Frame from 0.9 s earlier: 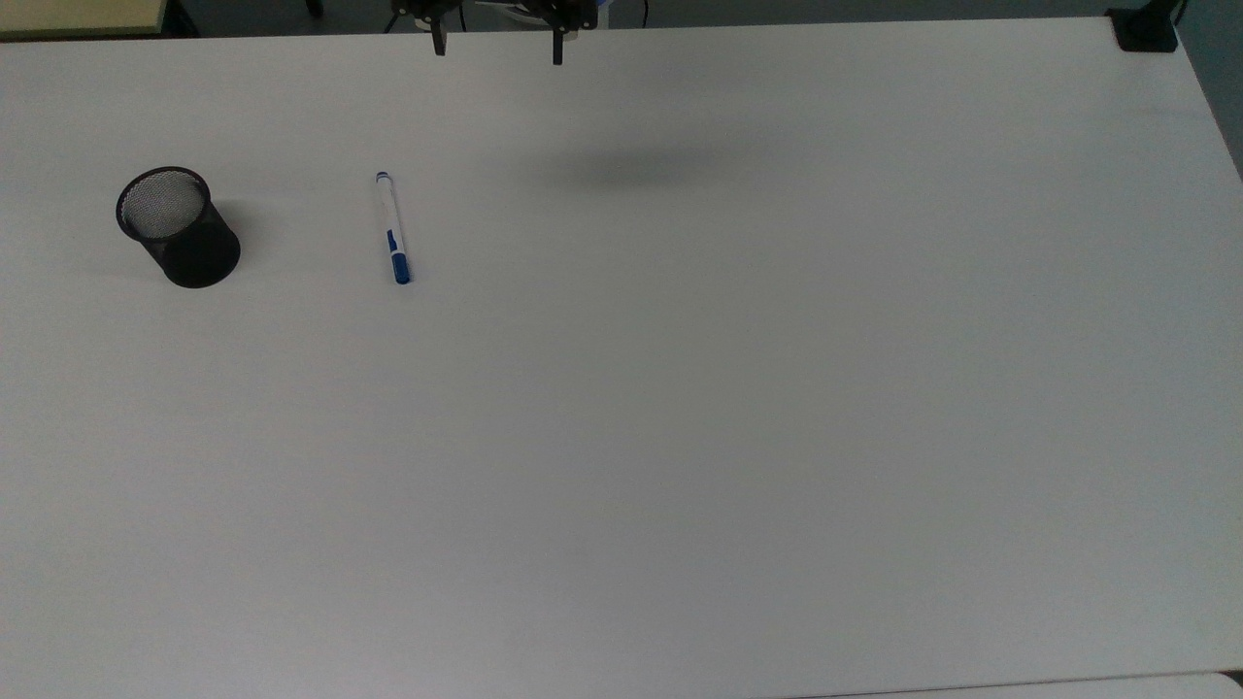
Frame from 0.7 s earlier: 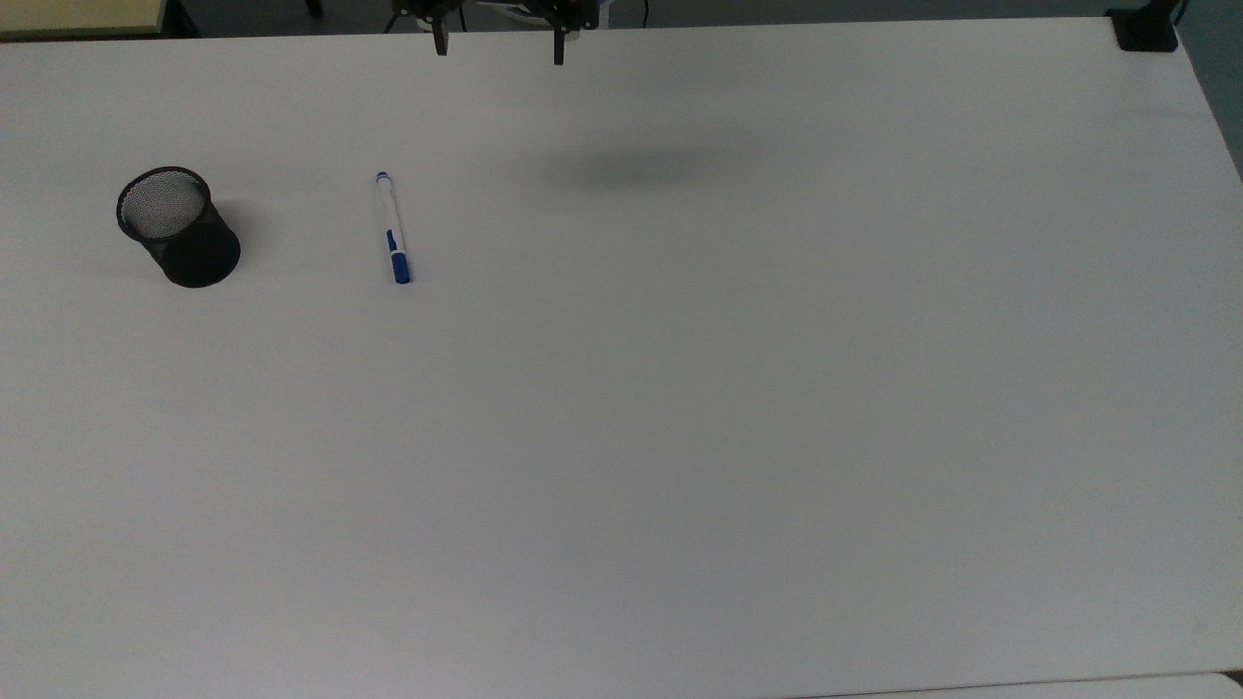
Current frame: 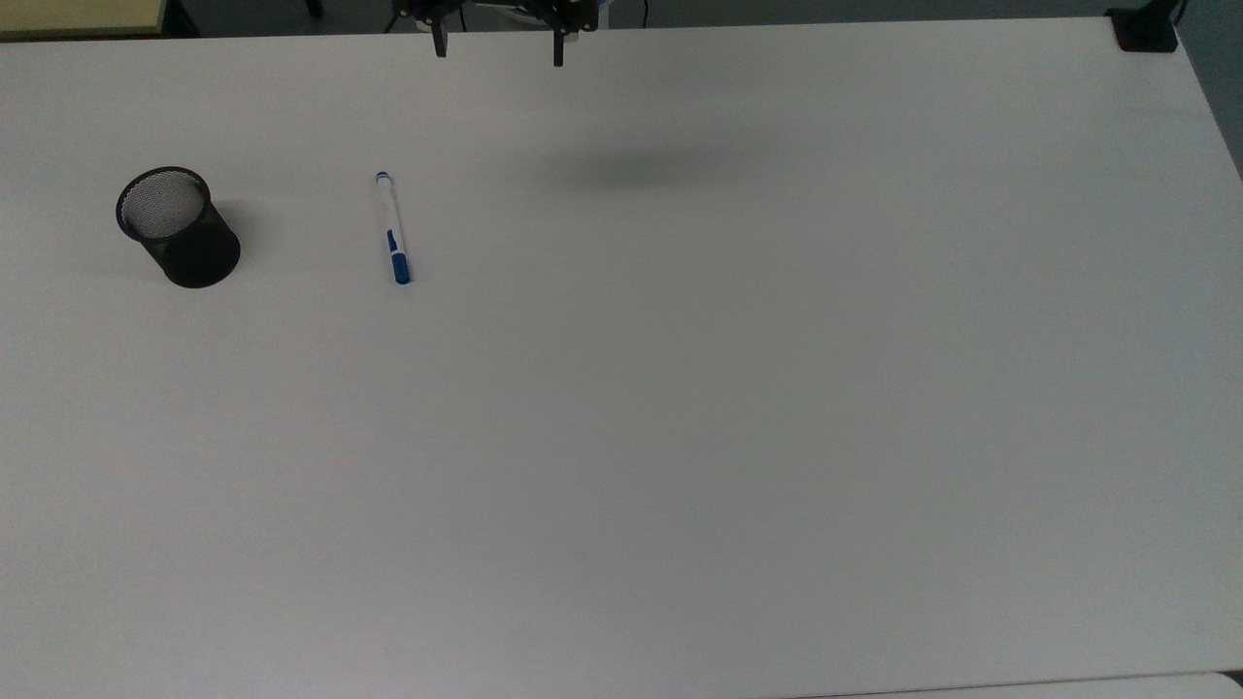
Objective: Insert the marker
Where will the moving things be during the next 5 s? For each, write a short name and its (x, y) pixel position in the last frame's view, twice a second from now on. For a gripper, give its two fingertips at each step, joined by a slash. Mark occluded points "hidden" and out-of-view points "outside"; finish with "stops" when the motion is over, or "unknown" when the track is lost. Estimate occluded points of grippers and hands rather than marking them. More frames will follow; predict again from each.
white marker with blue cap: (392, 227) (392, 227) (392, 227) (392, 227) (392, 227) (388, 227) (386, 229) (323, 214) (205, 189) (143, 196) (142, 209)
gripper: (447, 50)/(553, 59) (442, 69)/(548, 77) (362, 100)/(462, 98) (334, 188)/(424, 184) (354, 241)/(418, 238) (378, 256)/(400, 255) (380, 264)/(395, 263) (317, 256)/(334, 256) (181, 223)/(199, 227) (96, 221)/(115, 226) (118, 244)/(137, 249)

